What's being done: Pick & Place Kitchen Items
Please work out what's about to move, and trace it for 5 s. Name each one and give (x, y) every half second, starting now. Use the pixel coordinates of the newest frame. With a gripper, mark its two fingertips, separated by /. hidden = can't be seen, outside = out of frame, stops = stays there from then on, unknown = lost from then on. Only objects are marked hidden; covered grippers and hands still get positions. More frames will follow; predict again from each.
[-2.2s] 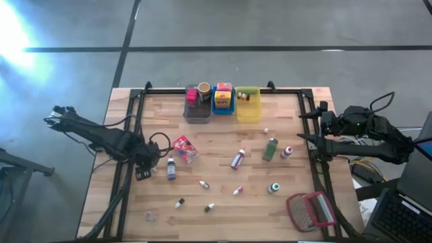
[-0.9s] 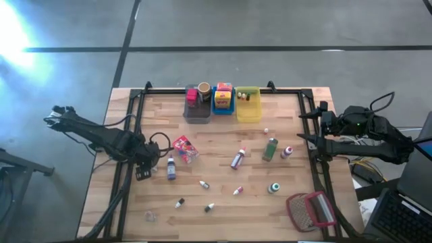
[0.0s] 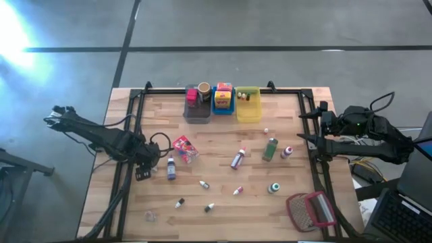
robot's left gripper: (147, 158)/(149, 168) (147, 157)/(149, 168) (147, 156)/(149, 169) (149, 153)/(150, 167) (149, 149)/(150, 163) (146, 149)/(146, 162) (148, 149)/(148, 163) (148, 152)/(148, 162) (149, 153)/(151, 163) (152, 153)/(155, 161) (160, 140)/(164, 148)

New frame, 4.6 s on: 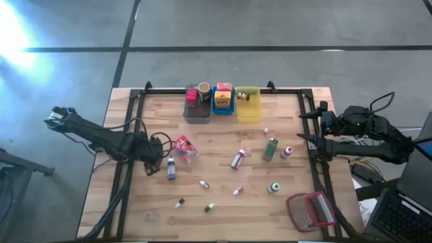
robot's left gripper: (153, 151)/(156, 159) (162, 136)/(167, 144) (179, 120)/(183, 128) (193, 102)/(197, 110) (199, 95)/(204, 103) (196, 93)/(201, 100) (197, 97)/(202, 103) (199, 97)/(204, 103) (200, 96)/(205, 103) (200, 96)/(205, 103) (196, 95)/(202, 104)

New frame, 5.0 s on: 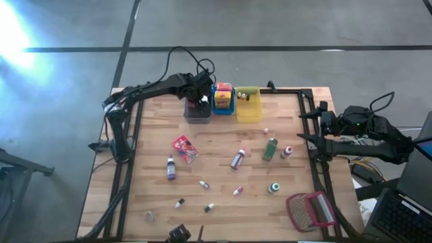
robot's left gripper: (196, 95)/(202, 104) (197, 90)/(204, 100) (202, 98)/(208, 110) (190, 107)/(195, 119) (184, 113)/(188, 124) (182, 119)/(186, 131) (182, 124)/(185, 136) (179, 128)/(182, 140) stops
robot's right gripper: (296, 134)/(298, 118) (296, 134)/(298, 118) (296, 134)/(298, 118) (296, 134)/(298, 118) (296, 134)/(298, 118) (296, 134)/(298, 118) (296, 134)/(298, 118) (296, 129)/(298, 113) (305, 113)/(307, 96) (283, 100)/(291, 83) (283, 105)/(293, 92)

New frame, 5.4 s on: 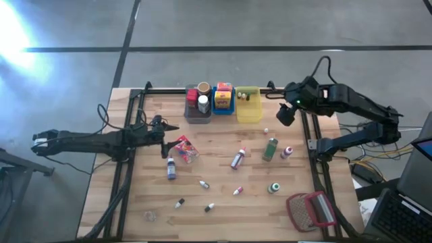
robot's right gripper: (281, 104)/(289, 93) (276, 110)/(284, 100) (272, 128)/(278, 117) (268, 134)/(273, 125) (265, 133)/(271, 125) (264, 132)/(270, 125) (263, 133)/(268, 126) (264, 133)/(269, 126) (264, 133)/(268, 128) stops

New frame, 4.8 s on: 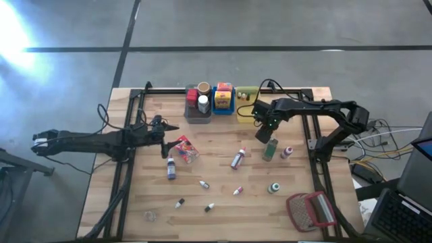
robot's right gripper: (265, 131)/(267, 129) (265, 131)/(266, 129) (265, 132)/(266, 130) (265, 132)/(266, 131) (264, 130)/(265, 129) (257, 120)/(258, 118) (255, 104)/(256, 102) (253, 99)/(254, 98) (252, 97)/(253, 95) (253, 100)/(254, 98) (252, 96)/(253, 95)

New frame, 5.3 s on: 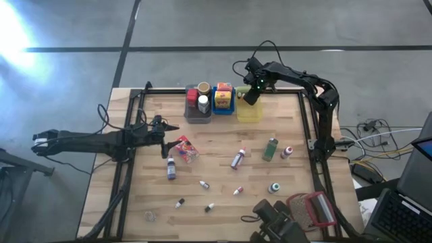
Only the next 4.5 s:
robot's right gripper: (252, 96)/(253, 95) (252, 97)/(254, 94) (252, 95)/(254, 94) (255, 94)/(257, 91) (256, 93)/(256, 91) (251, 102)/(251, 101) (256, 114)/(256, 113) (262, 124)/(262, 122) (278, 134)/(279, 131) (266, 141)/(267, 137)

